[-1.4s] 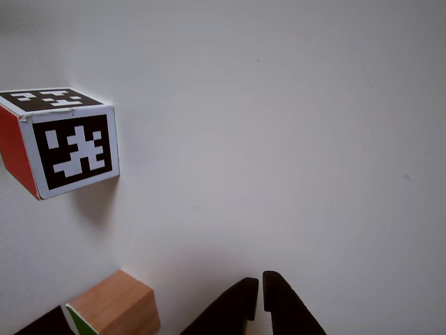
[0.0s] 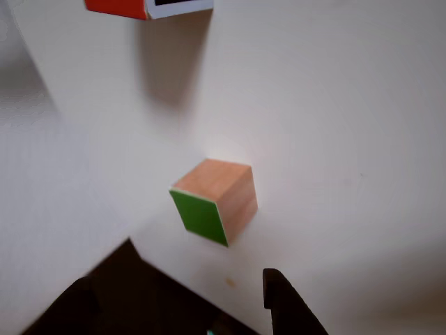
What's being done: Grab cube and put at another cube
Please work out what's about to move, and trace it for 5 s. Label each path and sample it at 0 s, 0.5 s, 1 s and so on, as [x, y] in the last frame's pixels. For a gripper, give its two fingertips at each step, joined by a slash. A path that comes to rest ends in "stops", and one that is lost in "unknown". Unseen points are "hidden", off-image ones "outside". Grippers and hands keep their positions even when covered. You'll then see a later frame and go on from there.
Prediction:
wooden cube with green top: [215, 200] [200, 205] [190, 231] [155, 246] [173, 264] [189, 278] stops
black robot gripper: [86, 278]/[268, 269] [63, 281]/[268, 269] [49, 285]/[268, 269] [48, 285]/[268, 269] [78, 287]/[269, 269] [101, 288]/[271, 269] stops

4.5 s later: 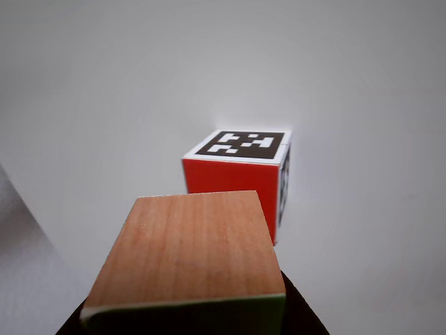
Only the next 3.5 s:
wooden cube with green top: [189, 278] [189, 278] [186, 275] [179, 229] [185, 91] [117, 126] [49, 161] [8, 181]
black robot gripper: [102, 288]/[271, 269] [102, 288]/[271, 269] [88, 288]/[271, 269] [31, 291]/[268, 268] [47, 291]/[268, 270] [126, 286]/[268, 271] [205, 281]/[268, 272] [253, 278]/[268, 272]

